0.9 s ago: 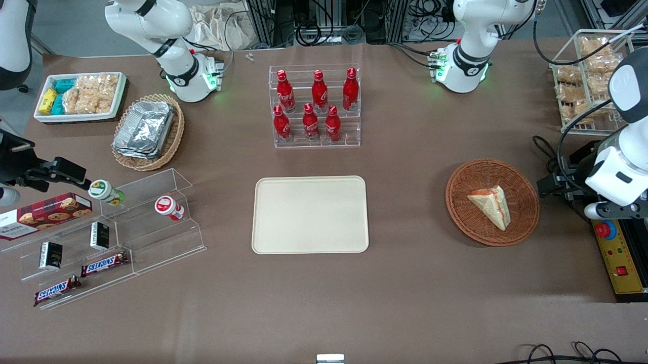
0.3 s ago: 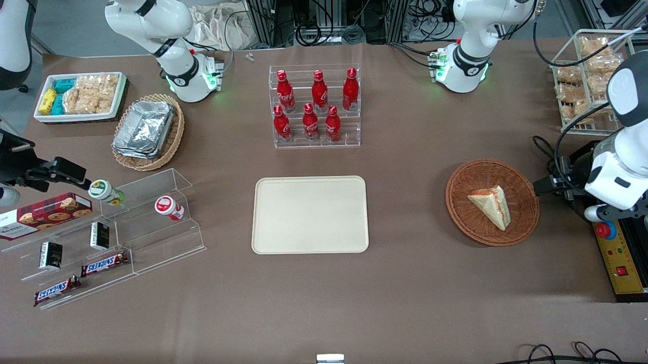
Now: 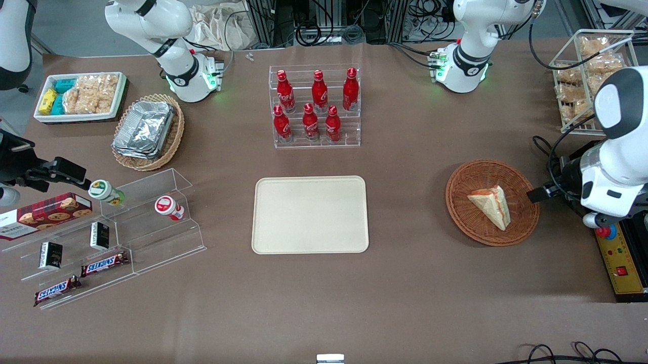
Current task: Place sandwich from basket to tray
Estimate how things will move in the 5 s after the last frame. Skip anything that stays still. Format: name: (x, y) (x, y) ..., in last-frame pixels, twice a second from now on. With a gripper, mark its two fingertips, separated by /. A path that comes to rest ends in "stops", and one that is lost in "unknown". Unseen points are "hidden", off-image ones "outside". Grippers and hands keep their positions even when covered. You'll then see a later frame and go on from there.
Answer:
triangular sandwich: (491, 206) (491, 206) (491, 206) (491, 206) (492, 206) (504, 208) (488, 206) (404, 207) hidden hidden hidden
gripper: (531, 198)/(562, 184) (513, 207)/(534, 186) (495, 211)/(511, 188) (487, 208)/(503, 186) (491, 205)/(498, 194) (505, 206)/(507, 201) (490, 202)/(495, 197) (404, 199)/(410, 196) (362, 202)/(368, 201) (354, 200)/(359, 199) (351, 203)/(364, 200)

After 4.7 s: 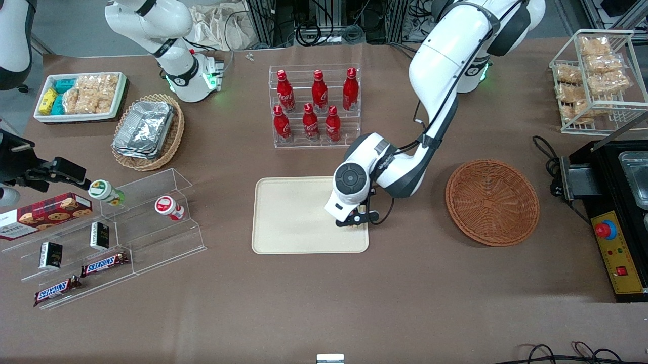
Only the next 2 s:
gripper: (352, 199)/(357, 198) (348, 207)/(369, 202) (359, 222)/(387, 213) (419, 221)/(452, 209) (467, 207)/(504, 200)

